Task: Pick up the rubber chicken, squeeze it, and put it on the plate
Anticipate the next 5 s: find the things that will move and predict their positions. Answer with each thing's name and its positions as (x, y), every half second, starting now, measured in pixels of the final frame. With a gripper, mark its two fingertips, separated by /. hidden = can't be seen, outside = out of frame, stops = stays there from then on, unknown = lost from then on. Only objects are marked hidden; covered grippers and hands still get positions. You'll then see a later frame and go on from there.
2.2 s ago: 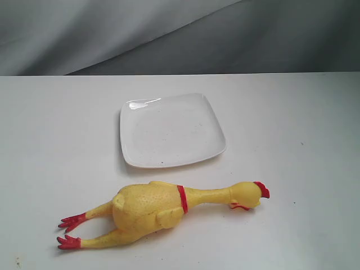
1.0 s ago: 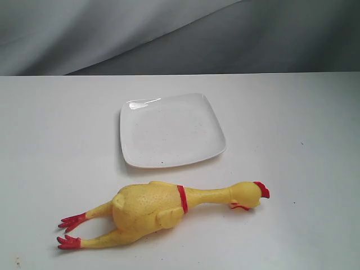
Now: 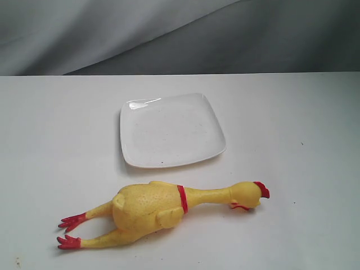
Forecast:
yellow rubber chicken: (159, 209) (159, 209) (159, 209) (159, 209) (159, 209) (159, 209) (163, 206) (168, 176) (167, 136) (170, 133) (170, 131)
robot's right gripper: outside outside (276, 98)/(276, 98) (213, 131)/(213, 128) (207, 170)/(209, 141) (193, 210)/(192, 180) (196, 212)/(196, 199) (203, 169)/(203, 159) (218, 146)/(219, 135) (218, 143)/(220, 133) (219, 143)/(220, 134)

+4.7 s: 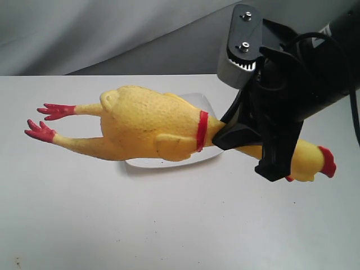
yellow rubber chicken: (170, 132) (169, 131) (168, 131) (168, 131) (166, 130) (164, 130) (163, 130) (161, 135) (153, 132) (152, 134) (165, 136)
robot's left gripper: outside outside (75, 85)/(82, 157) (27, 7)/(53, 65) outside (36, 92)/(55, 154) (135, 120)/(139, 215) (152, 81)/(153, 167) (137, 90)/(139, 142) (129, 87)/(132, 137) (122, 82)/(143, 147)
robot's right gripper: (218, 143)/(220, 133) (218, 143)/(220, 134) (216, 143)/(218, 134) (216, 144)/(218, 134) (214, 143)/(216, 134) (212, 143)/(214, 134) (211, 143)/(213, 134) (207, 151)/(208, 143) (200, 153)/(202, 145) (195, 145)/(197, 138) (212, 148)/(214, 142)

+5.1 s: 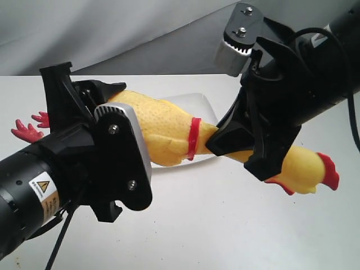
yellow rubber chicken: (168, 136) (170, 143) (175, 164) (177, 154) (178, 145) (179, 135) (178, 137) (180, 146) (177, 148) (182, 146) (179, 145)
robot's left gripper: (124, 86)/(143, 144) (128, 105)/(147, 162) (133, 135)/(130, 195) (150, 124)/(165, 209) (152, 107)/(169, 194) (155, 127)/(159, 158) (146, 99)/(157, 170) (142, 110)/(153, 153) (143, 118)/(151, 152) (141, 119)/(151, 156) (138, 107)/(154, 167)
robot's right gripper: (213, 148)/(215, 142) (214, 151)/(216, 145) (223, 164)/(224, 159) (221, 152)/(222, 147) (217, 146)/(219, 141) (206, 150)/(209, 145) (208, 153)/(210, 148) (206, 163)/(207, 159) (205, 163)/(207, 159) (210, 158)/(212, 153) (209, 157)/(211, 152)

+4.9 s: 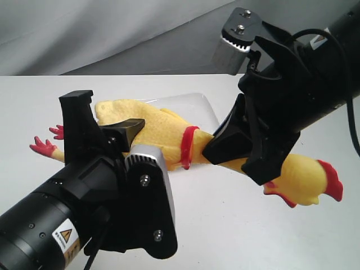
yellow rubber chicken: (179, 145) (179, 145) (180, 146) (180, 147) (180, 148) (180, 146) (178, 145) (175, 123) (172, 101) (173, 111) (174, 117)
robot's left gripper: (142, 121)/(151, 156) (139, 113)/(152, 161) (141, 121)/(150, 157) (134, 97)/(156, 175) (139, 124)/(149, 160) (135, 102)/(153, 171) (146, 127)/(154, 159) (97, 80)/(138, 151) (122, 82)/(124, 84) outside outside
robot's right gripper: (209, 157)/(211, 152) (210, 158)/(212, 154) (210, 158)/(211, 154) (210, 158)/(211, 154) (209, 158)/(211, 154) (210, 158)/(211, 154) (209, 157)/(211, 153) (207, 151)/(208, 146) (190, 100)/(193, 98) (190, 128)/(192, 126) (187, 136)/(200, 122)

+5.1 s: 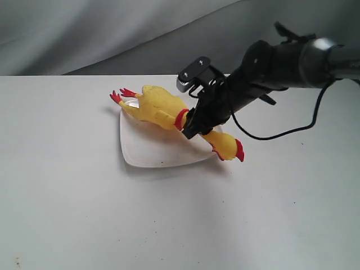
robot's right gripper: (187, 130)/(200, 117) (219, 39)/(219, 39) outside outside stops

